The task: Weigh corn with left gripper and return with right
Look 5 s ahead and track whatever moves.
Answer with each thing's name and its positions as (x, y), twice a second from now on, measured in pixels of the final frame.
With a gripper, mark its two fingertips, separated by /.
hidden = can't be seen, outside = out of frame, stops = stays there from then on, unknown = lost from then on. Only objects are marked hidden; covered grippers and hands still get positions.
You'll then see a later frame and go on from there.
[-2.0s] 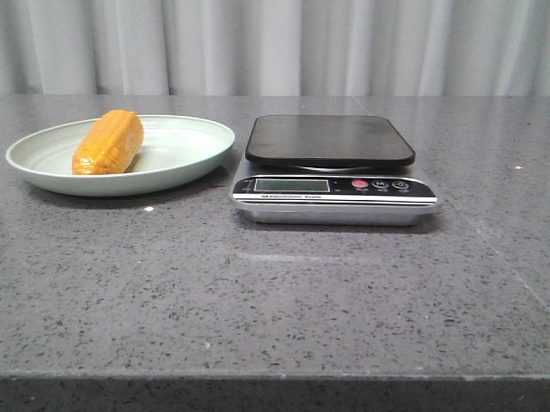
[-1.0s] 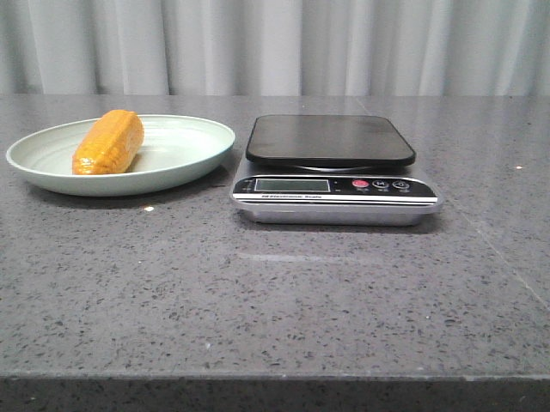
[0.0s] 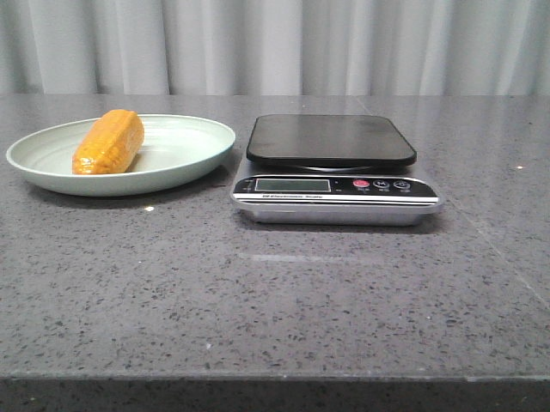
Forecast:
orange corn cob: (108, 142) (108, 142) (108, 142) (108, 142) (108, 142) (103, 136) (184, 95) (275, 84) (302, 106) (318, 118) (318, 118)
left gripper: outside outside outside (14, 37)/(95, 26) (51, 94)/(129, 87) (82, 124)/(146, 127) (171, 81)/(228, 90) (261, 68)/(321, 76) (279, 83)/(349, 91) (283, 65)/(355, 73) (274, 27)/(340, 34)

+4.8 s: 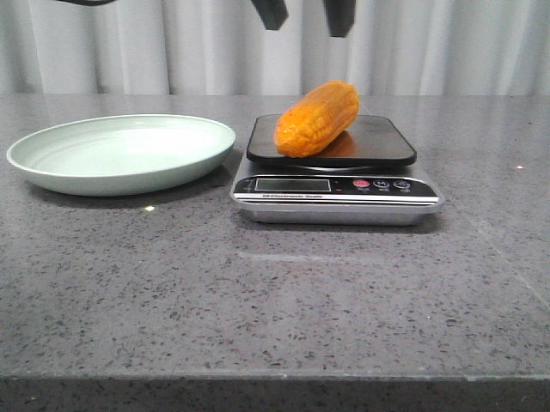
right gripper: outside outside outside outside outside outside outside outside (449, 0)/(523, 5) (325, 18)/(406, 31) (287, 109)/(364, 115)

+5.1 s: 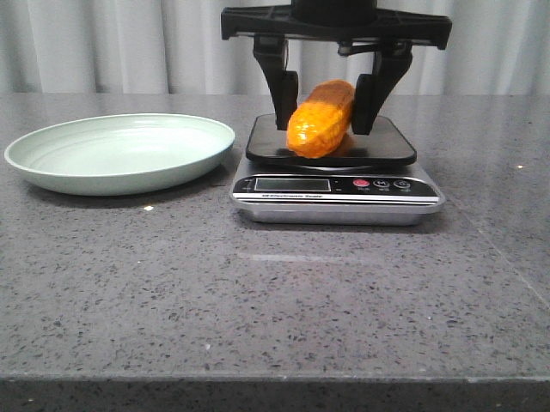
orange corn cob: (321, 118) (244, 84) (180, 90) (150, 134) (146, 142) stops
right gripper: (284, 128)/(361, 132) (209, 92)/(281, 101) (147, 99)/(214, 108) (121, 107)/(194, 112) (120, 57)/(206, 61) outside outside outside outside outside outside

